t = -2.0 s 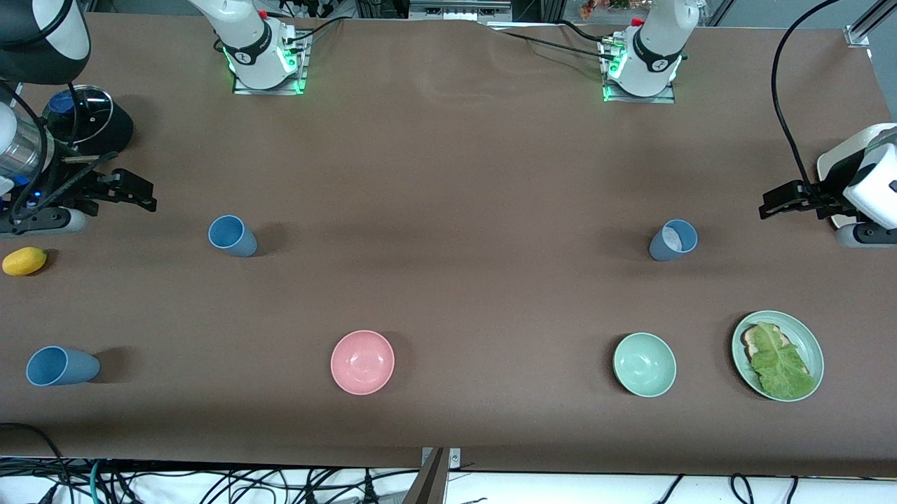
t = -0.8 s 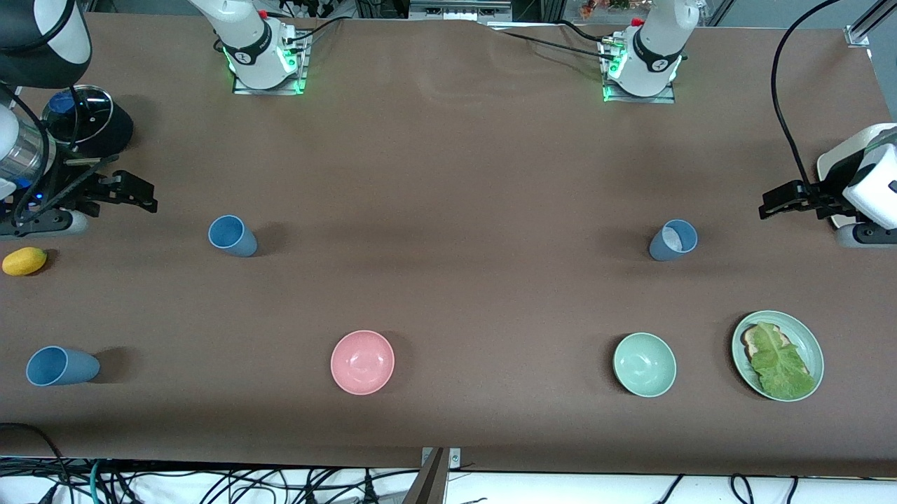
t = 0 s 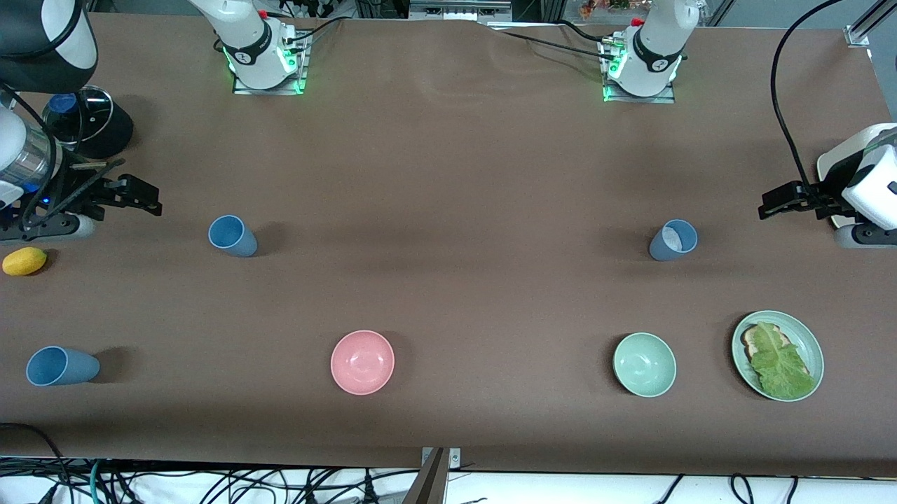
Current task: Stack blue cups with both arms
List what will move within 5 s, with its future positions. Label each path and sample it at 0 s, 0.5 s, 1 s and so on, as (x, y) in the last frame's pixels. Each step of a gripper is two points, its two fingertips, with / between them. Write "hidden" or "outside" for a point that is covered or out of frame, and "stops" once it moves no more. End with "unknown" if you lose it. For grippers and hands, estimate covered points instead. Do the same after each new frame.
robot's left gripper: (762, 213)/(815, 213) (762, 213)/(815, 213) (762, 213)/(815, 213) (762, 213)/(815, 213) (762, 213)/(815, 213) (762, 213)/(815, 213) (762, 213)/(815, 213) (762, 213)/(815, 213) (733, 228)/(781, 228) (697, 243)/(737, 242) (687, 229)/(726, 229)
robot's right gripper: (104, 216)/(157, 211) (106, 216)/(159, 211) (110, 216)/(163, 211) (110, 216)/(163, 211) (109, 216)/(162, 211) (108, 217)/(160, 212) (114, 222)/(165, 218) (124, 226)/(173, 222) (127, 230)/(176, 226) (133, 233)/(180, 229) (143, 236)/(187, 233)

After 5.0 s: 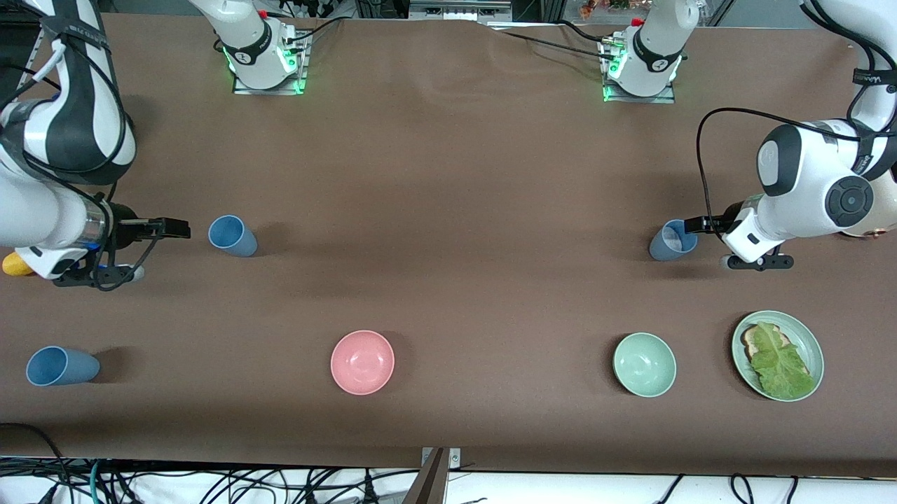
blue cup: (233, 235) (233, 235) (233, 235) (233, 235) (233, 235) (232, 233) (229, 232) (241, 233) (256, 235) (326, 237) (413, 234)
blue cup with white inside: (673, 239) (673, 239) (673, 239) (650, 246) (585, 244) (509, 240) (500, 243) stops
robot's left gripper: (688, 229)/(726, 229) (684, 232)/(721, 232) (686, 235)/(706, 235) (678, 245)/(678, 245) (599, 237)/(600, 237) (512, 229)/(513, 229) (506, 242)/(518, 236) (561, 265)/(598, 247) (672, 289)/(713, 274) (715, 284)/(757, 274) (717, 266)/(761, 262)
robot's right gripper: (141, 236)/(186, 233) (163, 234)/(204, 231) (181, 226)/(218, 223) (182, 228)/(220, 225) (191, 231)/(223, 229) (205, 230)/(215, 229) (209, 231)/(211, 230) (196, 231)/(198, 231) (216, 234)/(219, 234) (297, 234)/(300, 235) (409, 223)/(412, 224)

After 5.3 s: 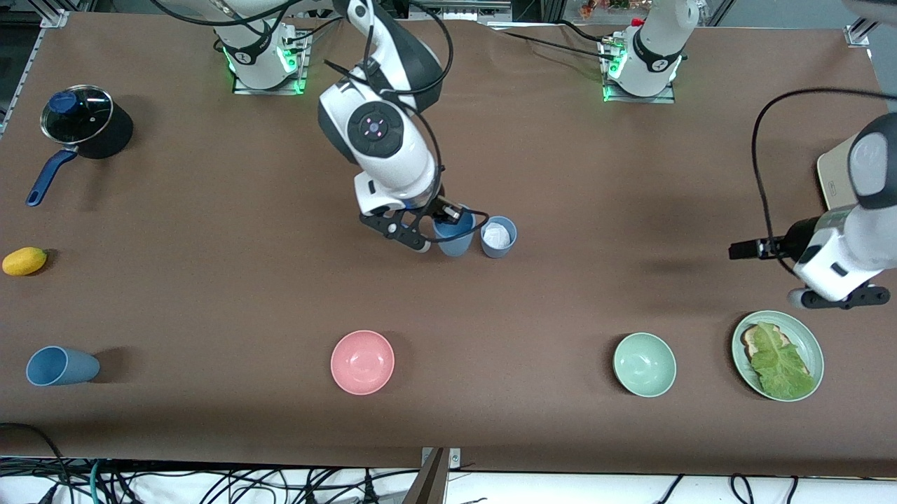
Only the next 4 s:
blue cup: (454, 231) (488, 229) (498, 225) stops
robot's left gripper: (731, 254)/(779, 251) (755, 220)/(808, 223) (751, 216)/(803, 221) stops
robot's right gripper: (436, 217)/(438, 219) (479, 208)/(481, 209) (485, 205)/(487, 206) (487, 203)/(489, 204) (486, 204)/(488, 205) (470, 202)/(487, 215) (359, 219)/(400, 237) (216, 248)/(262, 258) (135, 223)/(183, 229)

